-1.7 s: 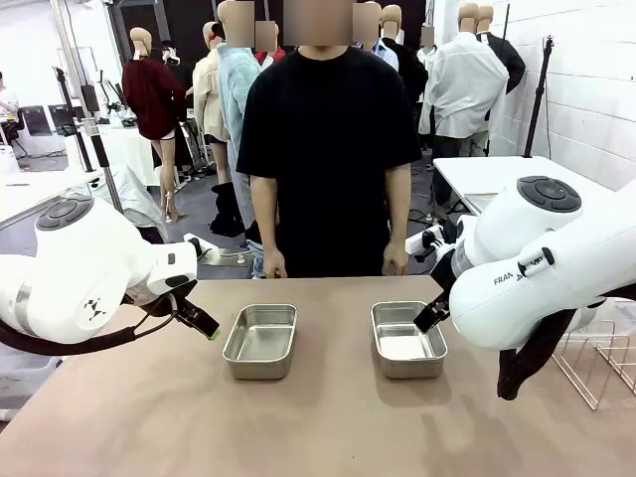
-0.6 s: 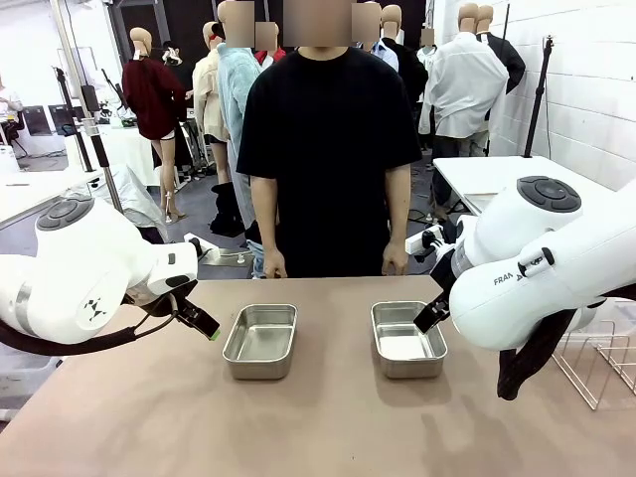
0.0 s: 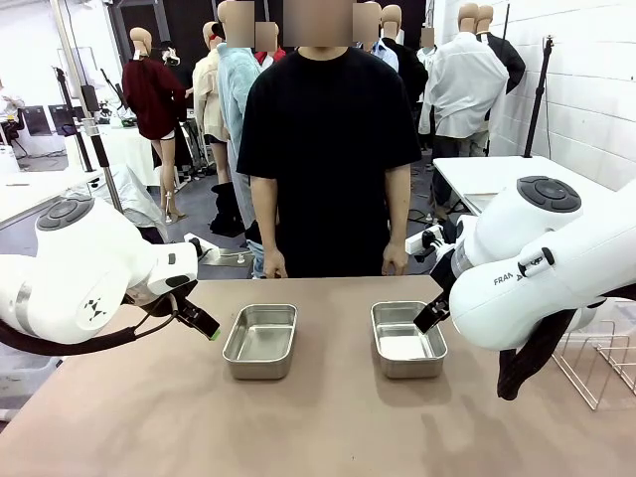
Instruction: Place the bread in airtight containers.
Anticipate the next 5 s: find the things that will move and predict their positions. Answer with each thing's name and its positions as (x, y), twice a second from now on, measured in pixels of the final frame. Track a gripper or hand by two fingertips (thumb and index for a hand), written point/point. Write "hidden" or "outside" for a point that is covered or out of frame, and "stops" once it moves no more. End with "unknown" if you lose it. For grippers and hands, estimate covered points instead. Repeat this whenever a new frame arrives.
perforated metal tray: (528, 211) (528, 211) (528, 211) (528, 211) (528, 211) (528, 211) (528, 211) (528, 211) (522, 205) (463, 209) (379, 220)
golden croissant: hidden hidden hidden (528, 211) (528, 211) (528, 211) (528, 211) (528, 211) (522, 204) (454, 206) (356, 216)
golden croissant: hidden hidden hidden (521, 203) (521, 203) (521, 203) (521, 203) (521, 203) (518, 197) (469, 200) (393, 212)
metal serving tongs: hidden hidden hidden (532, 223) (532, 223) (532, 223) (532, 223) (532, 223) (528, 216) (442, 211) (319, 211)
hand on the left: (284, 277)/(274, 284) (285, 277)/(274, 284) (285, 277)/(274, 284) (286, 277)/(275, 284) (286, 277)/(275, 284) (290, 277)/(278, 284) (408, 234)/(403, 244) (501, 212)/(498, 224) (520, 213)/(512, 226) (431, 212)/(421, 224) (305, 209)/(295, 220)
hand on the right: (385, 273)/(397, 277) (385, 273)/(397, 277) (385, 273)/(397, 277) (385, 273)/(397, 276) (385, 273)/(397, 276) (386, 272)/(398, 276) (439, 216)/(451, 214) (475, 189)/(485, 187) (483, 187)/(492, 185) (466, 193)/(478, 191) (430, 204)/(448, 206)
robot's left gripper: (216, 338)/(186, 319) (216, 329)/(186, 310) (214, 265)/(182, 242) stops
robot's right gripper: (451, 307)/(418, 330) (447, 291)/(416, 316) (494, 230)/(461, 249) (521, 227)/(490, 239) stops

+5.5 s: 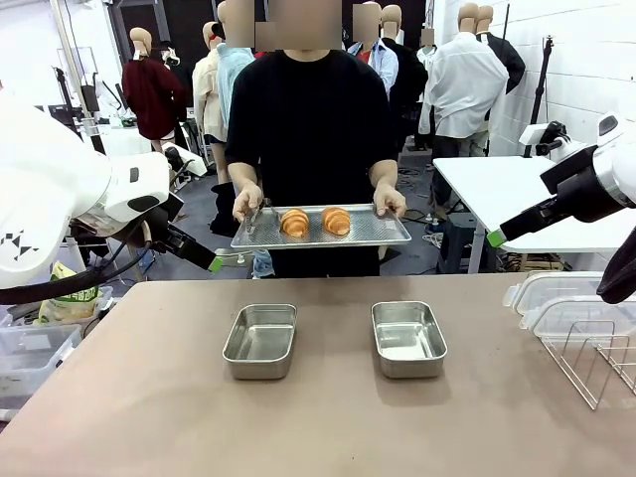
perforated metal tray: (321, 226) (327, 224) (333, 223) (333, 222) (332, 222) (332, 221) (333, 221) stops
golden croissant: (294, 223) (300, 222) (306, 221) (306, 220) (305, 220) (306, 219) (307, 218) (308, 218) stops
golden croissant: (336, 221) (341, 219) (347, 218) (347, 217) stops
metal serving tongs: (262, 214) (269, 213) (275, 212) (276, 211) (275, 211) (275, 211) (276, 211) stops
hand on the left: (253, 207)/(241, 221) (259, 206)/(248, 220) (265, 205)/(254, 219) (266, 204)/(255, 218) (265, 204)/(254, 218) (265, 203)/(254, 217) (266, 203)/(255, 217) (267, 203)/(255, 217) (269, 203)/(257, 216) stops
hand on the right: (381, 213)/(399, 216) (387, 210)/(405, 214) (393, 208)/(410, 213) stops
robot's left gripper: (217, 266)/(185, 245) (217, 266)/(185, 245) (217, 266)/(185, 245) (238, 256)/(204, 249) (249, 264)/(214, 268) (238, 284)/(201, 295) (243, 307)/(206, 320) (246, 314)/(207, 327) (245, 316)/(206, 326) (254, 327)/(214, 331) (252, 330)/(213, 332)
robot's right gripper: (522, 228)/(491, 240) (522, 228)/(491, 240) (523, 228)/(491, 240) (480, 237)/(442, 247) (471, 292)/(429, 301) (472, 306)/(431, 317) (470, 308)/(428, 319) (470, 309)/(428, 318) (473, 311)/(430, 320) (476, 325)/(431, 331) (468, 332)/(424, 337)

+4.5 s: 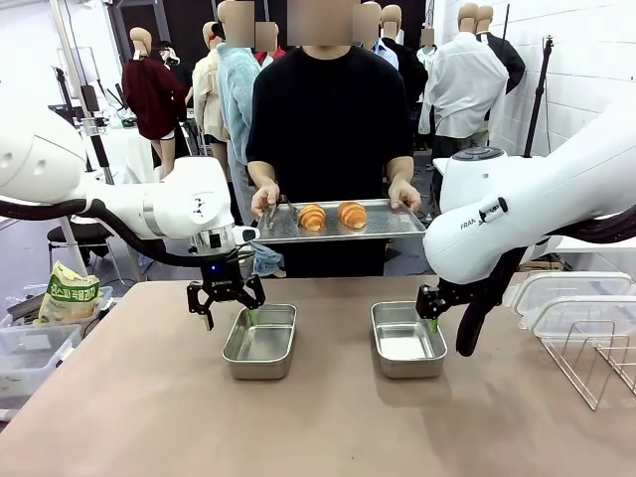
rectangular steel container: (260, 342) (260, 342) (260, 342) (260, 342) (258, 342) (254, 341) (254, 337) (264, 315) (265, 296) (257, 287) (255, 289)
rectangular steel container: (408, 340) (408, 340) (408, 340) (408, 340) (408, 340) (412, 340) (416, 338) (434, 306) (453, 274) (459, 267) (458, 269)
robot's left gripper: (254, 327)/(214, 331) (252, 330)/(213, 332) (252, 330)/(213, 329) (250, 332)/(215, 331) (242, 336)/(225, 336) (234, 337)/(233, 337) (236, 332)/(235, 332) (252, 309)/(251, 310) (247, 291)/(245, 291) (233, 281)/(231, 281) (233, 283)/(232, 283)
robot's right gripper: (476, 325)/(431, 331) (468, 332)/(424, 337) (463, 340)/(419, 342) (461, 338)/(417, 340) (455, 344)/(424, 345) (442, 346)/(434, 346) (439, 344)/(437, 344) (456, 319)/(455, 319) (479, 279)/(477, 279) stops

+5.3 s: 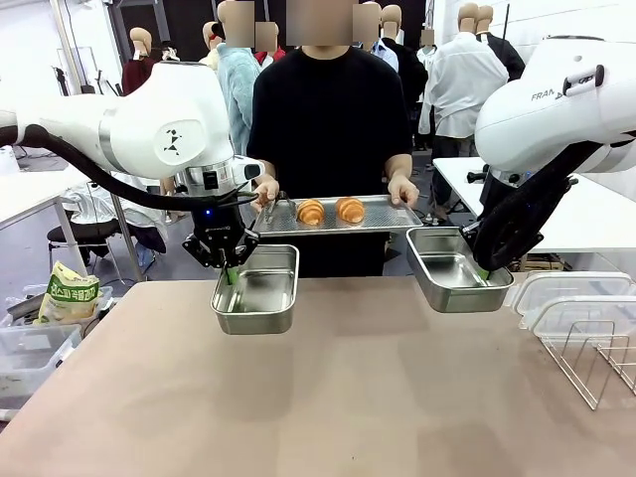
perforated metal tray: (337, 215) (337, 216) (337, 222) (339, 226) (341, 232) (349, 233) (356, 234) (355, 235) (351, 232) (341, 223) (333, 219)
golden croissant: (310, 212) (310, 214) (308, 222) (310, 225) (315, 231) (312, 197) (280, 258) (273, 284) (272, 291) stops
golden croissant: (350, 210) (349, 211) (347, 215) (348, 217) (352, 221) (359, 223) (366, 223) (365, 224) (362, 222) (351, 213) (343, 209)
metal serving tongs: (280, 207) (279, 208) (275, 215) (275, 217) (303, 212) (297, 186) (281, 217) (276, 226) (300, 179) (296, 199) (290, 207)
hand on the left: (271, 199)/(260, 212) (274, 200)/(262, 211) (289, 204)/(267, 211) (280, 199)/(263, 207) (300, 195)/(285, 205) (301, 170)/(284, 184) (292, 191)/(269, 201) (297, 203)/(264, 213) (304, 166)/(282, 181) (297, 188)/(279, 200) (288, 196)/(273, 207)
hand on the right: (396, 203)/(411, 207) (396, 203)/(411, 207) (396, 206)/(407, 208) (394, 206)/(404, 207) (395, 208)/(404, 208) (401, 209)/(411, 209) (409, 209)/(419, 209) (409, 209)/(419, 209) (408, 208)/(418, 209) (397, 205)/(408, 206) (386, 201)/(397, 202)

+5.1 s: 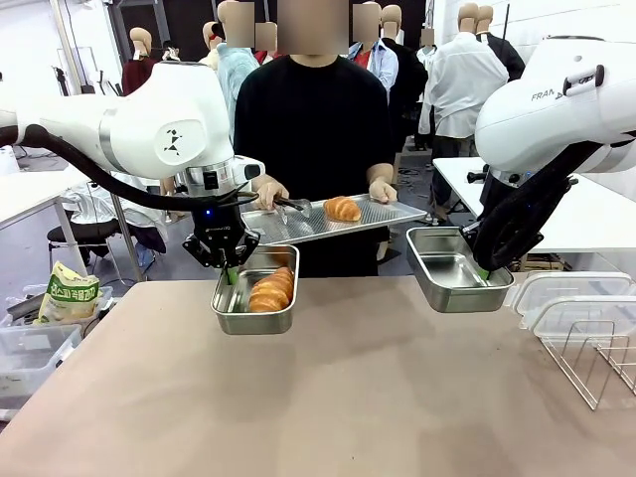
rectangular steel container: (255, 289) (255, 289) (244, 306) (233, 324) (228, 335) (232, 337) (233, 343) stops
golden croissant: (272, 292) (272, 292) (260, 309) (247, 325) (241, 336) (246, 338) (246, 344) stops
robot's left gripper: (233, 283)/(232, 283) (233, 283)/(232, 283) (230, 292)/(229, 292) (209, 321)/(208, 322) (212, 329)/(210, 329) (214, 334)/(213, 334) (215, 337)/(213, 338) (224, 333)/(205, 335) (232, 328)/(195, 331) stops

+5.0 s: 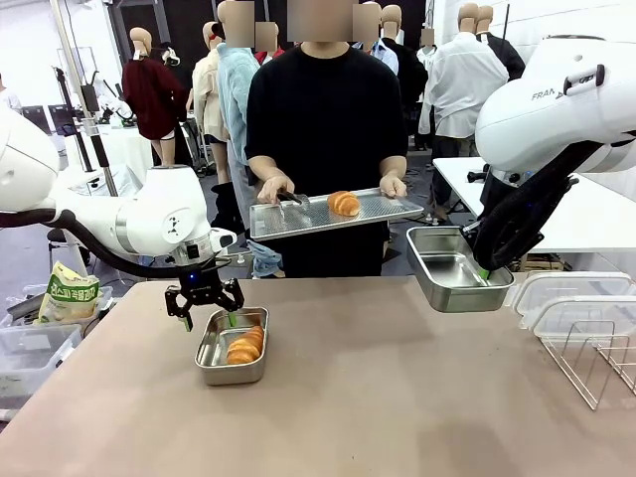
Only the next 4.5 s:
perforated metal tray: (334, 214) (334, 214) (334, 214) (334, 214) (335, 214) (337, 217) (340, 221) (344, 223) (351, 214) (353, 210)
golden croissant: (344, 204) (344, 204) (344, 204) (344, 204) (344, 204) (348, 202) (354, 197) (368, 192) (412, 199) (450, 251)
metal serving tongs: (290, 202) (290, 202) (290, 202) (290, 202) (291, 198) (302, 192) (319, 186) (340, 179) (380, 173) (420, 204)
hand on the left: (292, 191)/(273, 203) (292, 191)/(273, 203) (292, 191)/(273, 203) (292, 191)/(273, 203) (292, 187)/(273, 200) (299, 179)/(282, 195) (309, 171)/(297, 187) (324, 160)/(315, 177) (360, 145)/(349, 162) (404, 165)/(392, 183)
robot's left gripper: (233, 327)/(193, 331) (236, 301)/(195, 298) (227, 279)/(182, 264) (213, 281)/(164, 269) stops

